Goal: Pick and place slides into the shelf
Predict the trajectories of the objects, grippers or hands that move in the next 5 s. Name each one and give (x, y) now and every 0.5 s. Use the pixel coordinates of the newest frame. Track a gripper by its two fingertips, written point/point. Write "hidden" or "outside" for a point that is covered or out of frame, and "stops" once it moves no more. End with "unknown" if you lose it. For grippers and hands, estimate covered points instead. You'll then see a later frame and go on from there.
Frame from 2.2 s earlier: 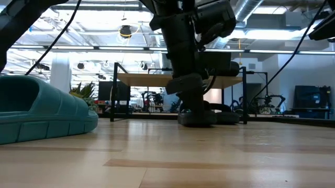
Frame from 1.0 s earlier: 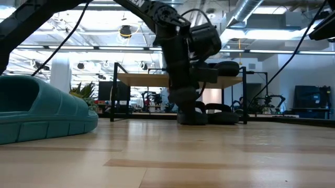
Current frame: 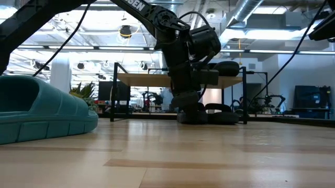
robot's left gripper: (196, 121)/(196, 121) (200, 120)/(200, 120) (202, 118)/(202, 118) (194, 124)/(194, 124) (193, 98)/(193, 98) (159, 5)/(159, 5) outside (40, 14)/(40, 14) outside outside outside
robot's right gripper: (316, 37)/(310, 38) (316, 37)/(310, 38) (316, 37)/(310, 38) (316, 37)/(310, 38) (316, 37)/(311, 38) (318, 37)/(312, 38) (301, 38)/(297, 39) (270, 32)/(267, 32) (258, 36)/(256, 37) (254, 34)/(253, 35) (251, 35)/(250, 35)

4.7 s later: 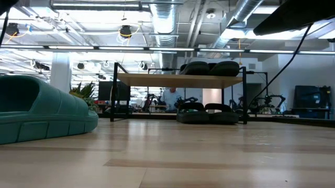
teal slide sandal: (40, 111) (40, 111) (40, 111) (40, 111) (40, 111) (40, 111) (40, 113) (42, 115) (64, 109) (104, 107) (132, 106)
robot's right gripper: (254, 35)/(252, 36) (229, 8)/(227, 12) (149, 21)/(149, 24) (38, 1)/(69, 13) outside/(24, 41) (15, 76)/(45, 70) (46, 98)/(65, 91) (75, 96)/(83, 91) (93, 81)/(94, 81) (137, 88)/(137, 88) (154, 85)/(155, 84)

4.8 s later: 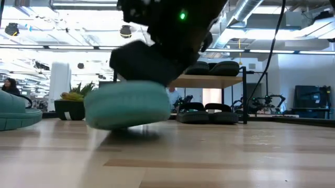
teal slide sandal: (128, 103) (140, 110) (149, 115) (149, 115) (150, 115) (147, 110) (147, 107) (154, 108) (156, 109) (158, 111) (159, 112)
robot's right gripper: (153, 88)/(154, 87) (155, 92)/(158, 89) (148, 98)/(156, 90) (136, 101)/(139, 86) (132, 98)/(133, 88) (134, 94)/(135, 92) (147, 93)/(148, 92) (158, 94)/(158, 94) (161, 96)/(161, 96) (160, 97)/(160, 97) (158, 103)/(158, 103)

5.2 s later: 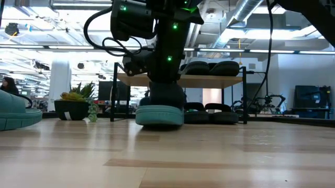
teal slide sandal: (160, 112) (159, 112) (161, 113) (163, 114) (162, 114) (161, 96) (162, 70) (163, 47) (165, 35) (164, 37) (161, 47)
robot's right gripper: (158, 103)/(158, 103) (159, 105)/(159, 105) (163, 105)/(163, 105) (165, 106)/(165, 105) (164, 105)/(164, 105) (153, 87)/(153, 87) (153, 66)/(153, 66) (158, 39)/(158, 39) (164, 21)/(164, 21) (158, 30)/(158, 30) (161, 41)/(161, 41)

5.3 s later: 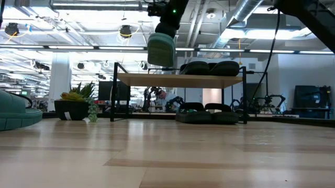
teal slide sandal: (161, 50) (161, 56) (162, 58) (163, 59) (164, 64) (166, 67) (169, 68) stops
robot's right gripper: (161, 44)/(161, 44) (161, 51)/(161, 51) (162, 54)/(162, 54) (163, 55)/(163, 55) (164, 57)/(164, 57) (166, 65)/(166, 65) (169, 66)/(169, 66) (169, 66)/(169, 65) (166, 66)/(166, 65) stops

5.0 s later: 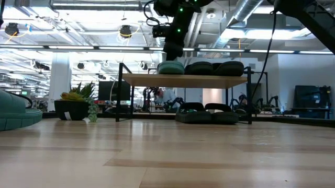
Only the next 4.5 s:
teal slide sandal: (14, 112) (14, 112) (14, 112) (14, 112) (14, 112) (14, 112) (13, 112) (13, 112) (22, 96) (40, 72)
robot's left gripper: outside outside outside outside outside outside outside outside (11, 70)/(10, 70) (50, 51)/(50, 51)
robot's right gripper: (167, 64)/(167, 63) (168, 64)/(169, 62) (168, 64)/(169, 60) (175, 34)/(174, 31) outside outside outside outside outside outside

